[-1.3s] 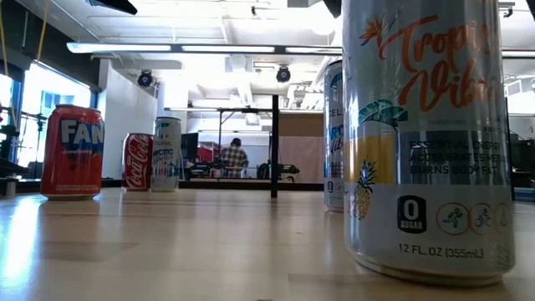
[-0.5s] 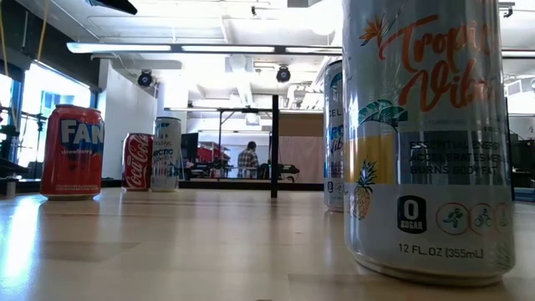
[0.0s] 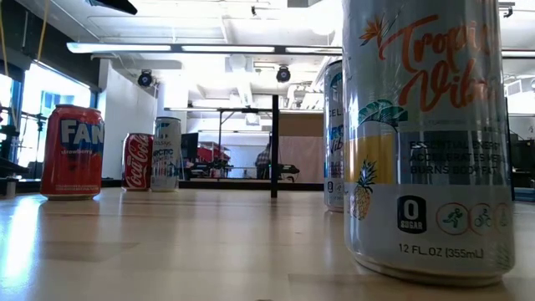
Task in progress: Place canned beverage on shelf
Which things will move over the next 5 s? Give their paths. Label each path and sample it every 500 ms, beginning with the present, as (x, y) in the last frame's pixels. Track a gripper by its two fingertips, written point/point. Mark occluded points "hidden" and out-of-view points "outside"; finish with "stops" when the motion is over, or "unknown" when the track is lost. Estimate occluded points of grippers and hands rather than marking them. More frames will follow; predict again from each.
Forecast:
white and blue Arctic Vibe can: (351, 135) (351, 135) (351, 135) (351, 135) (351, 135) (351, 135) (343, 138) (334, 140) stops
robot's right gripper: outside/(343, 4) outside/(369, 2) (304, 1)/(368, 48) (315, 101)/(393, 128) (317, 110)/(392, 133) (299, 126)/(365, 140) (302, 145)/(363, 154) (321, 153)/(346, 157) (329, 154)/(342, 156) (318, 138)/(365, 146) (303, 129)/(365, 137)

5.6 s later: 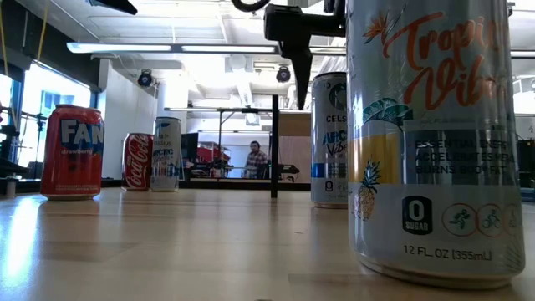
Tropical Vibe can with pineapple: (433, 132) (433, 132) (433, 132) (433, 132) (429, 132) (419, 133) (409, 134) (376, 137) stops
robot's right gripper: (302, 140)/(369, 146) (291, 129)/(359, 137) (287, 91)/(354, 109) (334, 76)/(389, 93) (341, 92)/(390, 114) (344, 108)/(387, 126) (325, 122)/(367, 139) (301, 140)/(345, 154) (298, 138)/(339, 156) (305, 146)/(331, 157) (297, 117)/(323, 130)

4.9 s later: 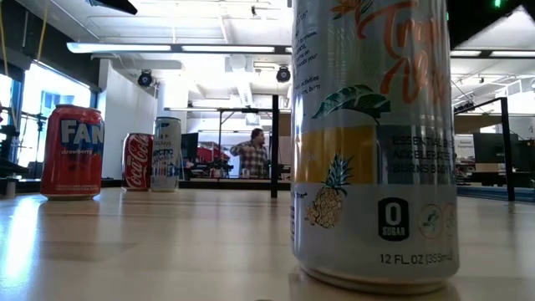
robot's right gripper: (298, 130)/(324, 143) (315, 51)/(339, 63) (333, 44)/(356, 52) (329, 68)/(352, 72) (323, 84)/(345, 86) (322, 88)/(344, 91) (324, 92)/(346, 95) (325, 97)/(347, 100) stops

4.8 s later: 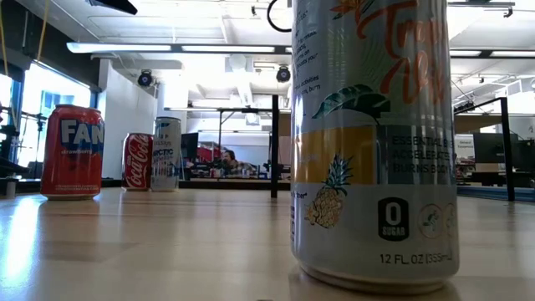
robot's right gripper: (324, 100)/(347, 102) (324, 101)/(346, 102) (318, 108)/(347, 110) (323, 105)/(355, 111) (321, 99)/(356, 108) (341, 93)/(379, 106) (326, 79)/(362, 92) (321, 86)/(355, 94) (319, 93)/(352, 99) (319, 95)/(351, 99) (320, 97)/(351, 101)

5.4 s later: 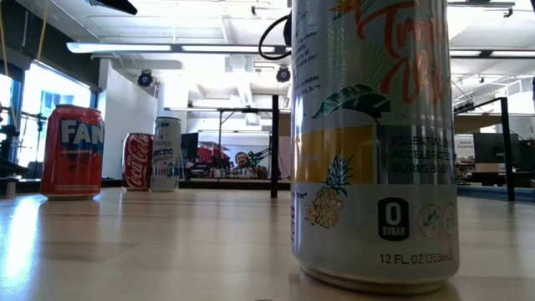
robot's right gripper: (323, 103)/(347, 106) (325, 104)/(348, 106) (332, 104)/(355, 107) (333, 105)/(357, 107) (333, 106)/(357, 109) (332, 111)/(356, 111) (332, 113)/(357, 114) (331, 115)/(356, 116) stops

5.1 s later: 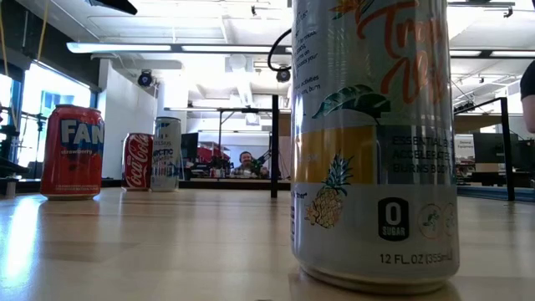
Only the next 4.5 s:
robot's right gripper: (329, 116)/(354, 118) (327, 119)/(355, 121) (322, 125)/(357, 129) (320, 128)/(357, 132) (328, 131)/(367, 138) (361, 106)/(401, 113) (368, 114)/(397, 119) (366, 118)/(368, 119) (353, 131)/(353, 131) (342, 134)/(342, 134)

